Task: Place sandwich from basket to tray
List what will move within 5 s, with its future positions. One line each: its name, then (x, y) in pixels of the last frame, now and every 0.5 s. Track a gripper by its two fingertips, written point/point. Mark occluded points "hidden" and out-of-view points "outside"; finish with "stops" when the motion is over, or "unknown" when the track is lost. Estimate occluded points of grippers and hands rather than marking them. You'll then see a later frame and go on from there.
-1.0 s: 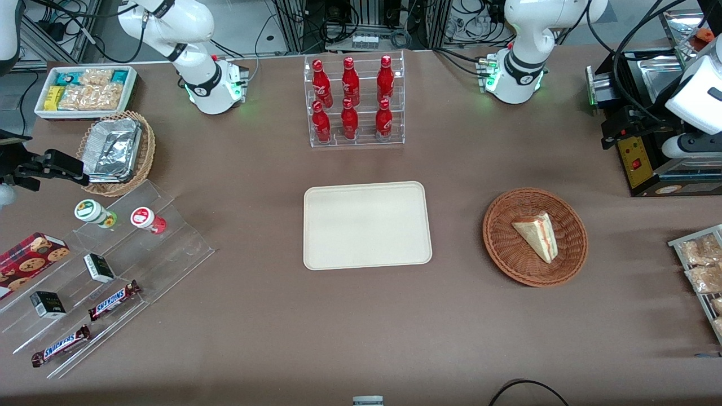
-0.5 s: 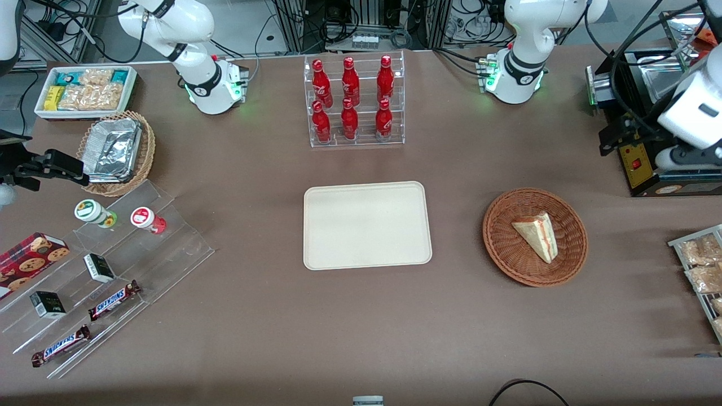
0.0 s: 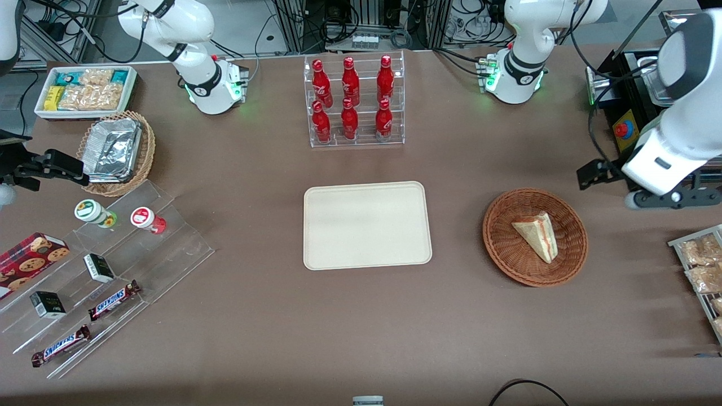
wrapped triangular sandwich: (538, 235) (538, 235) (538, 235) (538, 235) (538, 235) (538, 235) (538, 232) (535, 227) (452, 228) (384, 224) (363, 220)
gripper: (582, 187)/(626, 185) (559, 210)/(594, 200) (542, 217)/(571, 203) (535, 223)/(561, 208) (530, 231)/(555, 217) (532, 230)/(547, 222) (541, 224)/(547, 221) (535, 213)/(540, 211) (451, 207)/(457, 207) (385, 206)/(390, 206) (362, 203)/(367, 204)

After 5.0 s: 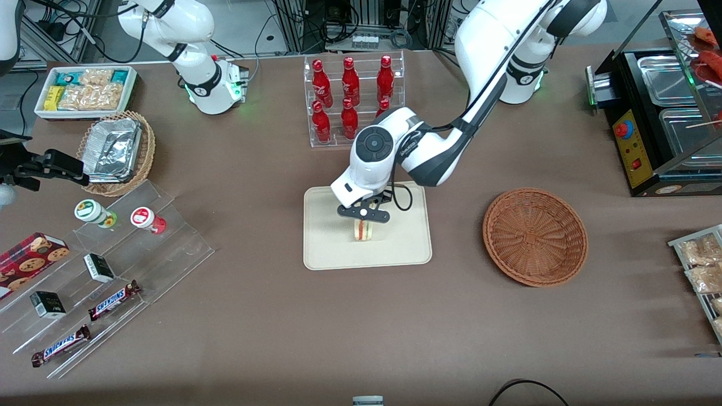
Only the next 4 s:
gripper: (362, 203)/(367, 204) (366, 208)/(370, 208) (361, 208)/(375, 208) (366, 211)/(399, 208) (424, 197)/(463, 186) (483, 190)/(525, 179) (552, 175)/(598, 168) (595, 161)/(643, 160) (582, 157)/(630, 159)

